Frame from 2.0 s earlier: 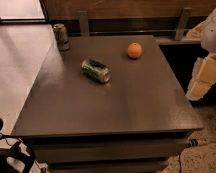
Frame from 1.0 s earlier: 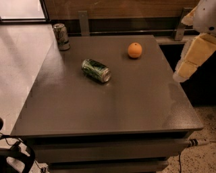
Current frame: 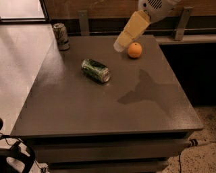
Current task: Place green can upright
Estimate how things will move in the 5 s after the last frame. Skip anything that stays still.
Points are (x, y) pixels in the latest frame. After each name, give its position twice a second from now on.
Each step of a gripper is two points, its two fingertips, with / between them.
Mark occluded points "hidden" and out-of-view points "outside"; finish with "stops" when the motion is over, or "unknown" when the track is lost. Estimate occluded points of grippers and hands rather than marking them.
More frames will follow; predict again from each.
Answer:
robot gripper: (118, 48)/(144, 20) (105, 47)/(137, 27) (101, 48)/(134, 27) (92, 55)/(126, 30) (89, 61)/(122, 36) (86, 67)/(118, 42) (83, 73)/(114, 48) (80, 75)/(111, 51) (80, 76)/(111, 55) (82, 77)/(110, 59) (89, 77)/(104, 66)

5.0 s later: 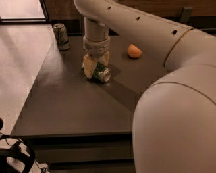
green can: (97, 71) (97, 70) (96, 70) (97, 64) (99, 59) (102, 55) (104, 54) (103, 54) (102, 55) (102, 56) (105, 57)
robot gripper: (89, 77)/(104, 66) (91, 76)/(102, 65) (90, 76)/(102, 65) (90, 71)/(102, 60) (92, 65)/(103, 55) (94, 61)/(102, 51) (96, 59)/(101, 49) (96, 59)/(100, 49) (95, 60)/(100, 50) (96, 61)/(100, 51) (99, 61)/(102, 51)

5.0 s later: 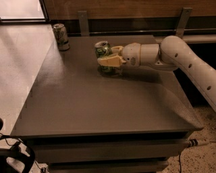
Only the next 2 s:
green can: (105, 57) (103, 58) (102, 60) stops
robot gripper: (99, 61)/(102, 51) (97, 63)/(101, 53) (95, 64)/(99, 54) stops

